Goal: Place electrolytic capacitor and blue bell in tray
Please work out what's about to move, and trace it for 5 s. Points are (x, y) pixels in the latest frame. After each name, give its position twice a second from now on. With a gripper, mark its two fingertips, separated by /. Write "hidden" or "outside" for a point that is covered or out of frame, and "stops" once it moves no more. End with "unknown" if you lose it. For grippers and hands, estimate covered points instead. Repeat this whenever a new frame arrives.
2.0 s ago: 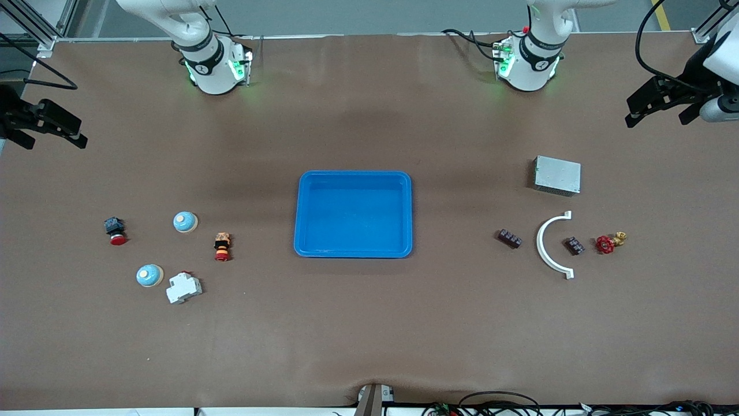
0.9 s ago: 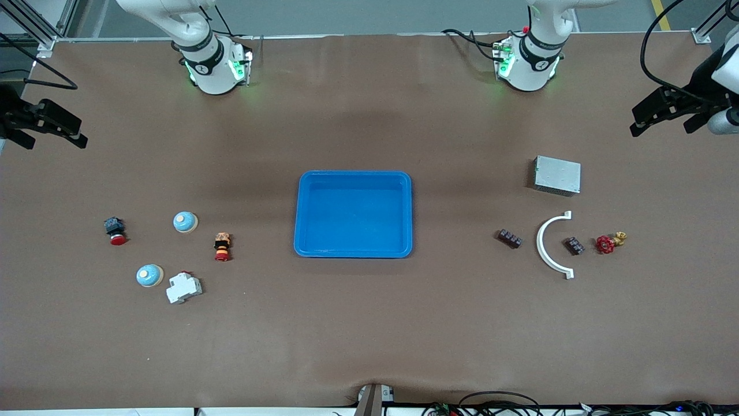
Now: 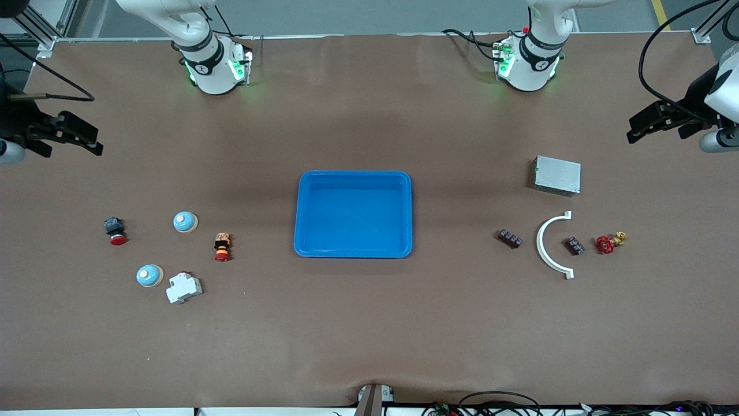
robot's left gripper: (630, 140)/(677, 135) (623, 139)/(669, 133) (604, 140)/(648, 132) (570, 158)/(612, 151) (539, 170)/(578, 164) (527, 187)/(560, 179) (515, 211)/(539, 197) (502, 232)/(521, 218) (499, 244)/(513, 228) (504, 249)/(515, 234) (509, 250)/(514, 243)
robot's right gripper: (53, 153)/(100, 151) (75, 164)/(120, 161) (82, 168)/(126, 165) (96, 205)/(137, 204) (92, 244)/(128, 239) (128, 247)/(160, 243) (152, 232)/(182, 228) (155, 229)/(184, 224) (162, 228)/(191, 223) (170, 225)/(198, 221) (177, 224)/(196, 220)

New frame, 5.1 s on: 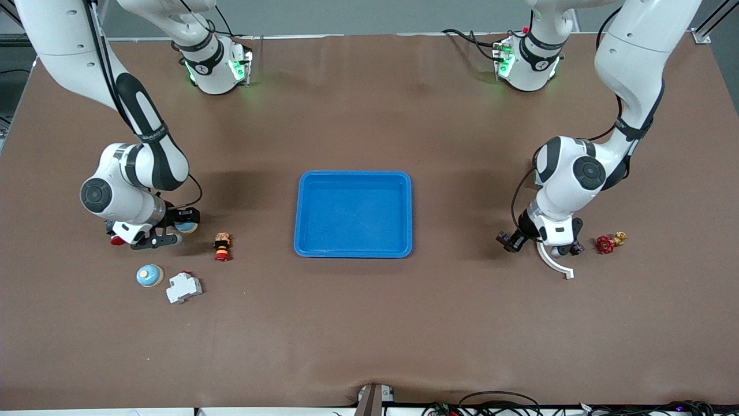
blue bell: (186, 222) (180, 211) (223, 199) (287, 192) (305, 198) (315, 200) (322, 199) stops
black electrolytic capacitor: (508, 242) (464, 228) (425, 209) (393, 195) stops
robot's left gripper: (507, 249)/(512, 242) (464, 235)/(468, 226) (425, 216)/(430, 207) (387, 200)/(393, 193) (386, 203)/(393, 191) (420, 219)/(435, 193) (506, 229)/(526, 205) (560, 238)/(582, 216) (565, 251)/(585, 232) (570, 254)/(589, 237) (565, 252)/(580, 239)
robot's right gripper: (177, 223)/(196, 220) (171, 212)/(191, 209) (216, 196)/(238, 198) (283, 187)/(304, 191) (292, 199)/(312, 203) (304, 200)/(324, 204) (313, 195)/(332, 198) (316, 192)/(335, 195) (313, 190)/(340, 194) (308, 169)/(339, 172) (250, 177)/(286, 172)

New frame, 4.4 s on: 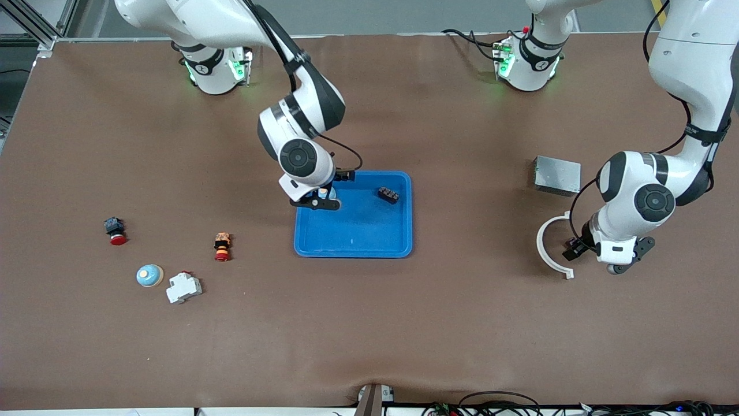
black electrolytic capacitor: (574, 246) (575, 247) (576, 248) (575, 246) (547, 241) (530, 238) (518, 238) (489, 238) (458, 237) (426, 230) (394, 223)
robot's left gripper: (568, 254)/(587, 236) (566, 253)/(582, 239) (568, 250)/(575, 243) (571, 249)/(579, 242) (543, 242)/(550, 234) (523, 238)/(530, 229) (516, 237)/(523, 228) (487, 237)/(493, 228) (455, 238)/(460, 228) (406, 226)/(411, 217) (385, 222)/(390, 213)
robot's right gripper: (315, 174)/(345, 177) (269, 173)/(305, 173) (167, 201)/(204, 186) (114, 248)/(147, 227) (113, 280)/(140, 255) (122, 291)/(147, 265) (128, 288)/(152, 263) (132, 287)/(155, 262) (137, 285)/(159, 261) (141, 285)/(161, 262) (146, 281)/(162, 264)

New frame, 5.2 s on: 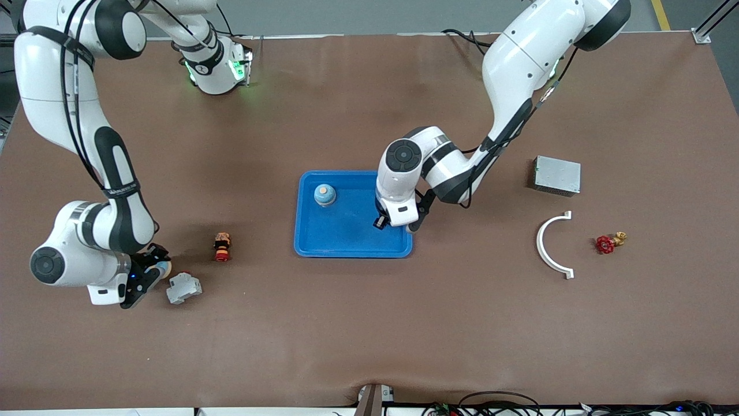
blue bell: (158, 268) (197, 250) (238, 235) (292, 238) (312, 230) (319, 225) stops
robot's left gripper: (383, 223)/(388, 214) (381, 235)/(392, 218) (398, 255)/(421, 234) (468, 255)/(502, 236) (531, 250)/(574, 239) (565, 221)/(610, 210) (618, 175)/(667, 173) (627, 145)/(678, 143) stops
robot's right gripper: (151, 276)/(166, 259) (170, 249)/(189, 237) (231, 234)/(253, 230) (284, 235)/(305, 236) (303, 226)/(323, 228) (308, 220)/(329, 223) (311, 220)/(331, 223) (312, 222)/(332, 225) (302, 212)/(331, 217) (246, 201)/(278, 202) (133, 207)/(167, 206)

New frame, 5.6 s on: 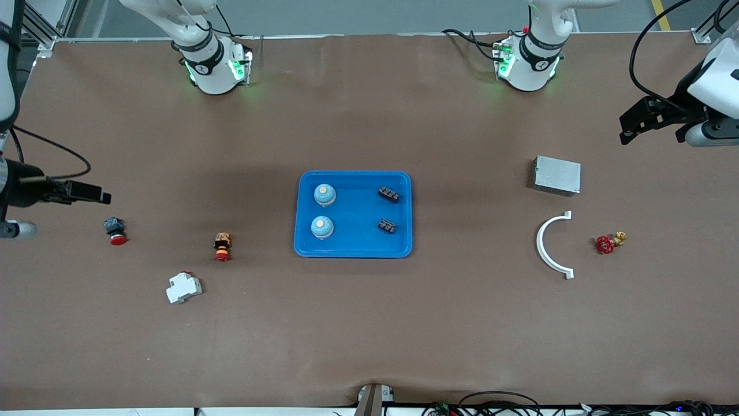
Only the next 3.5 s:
robot's right gripper: (73, 198)/(109, 198) (84, 153)/(123, 156) (65, 147)/(107, 149) (46, 160)/(90, 162) stops

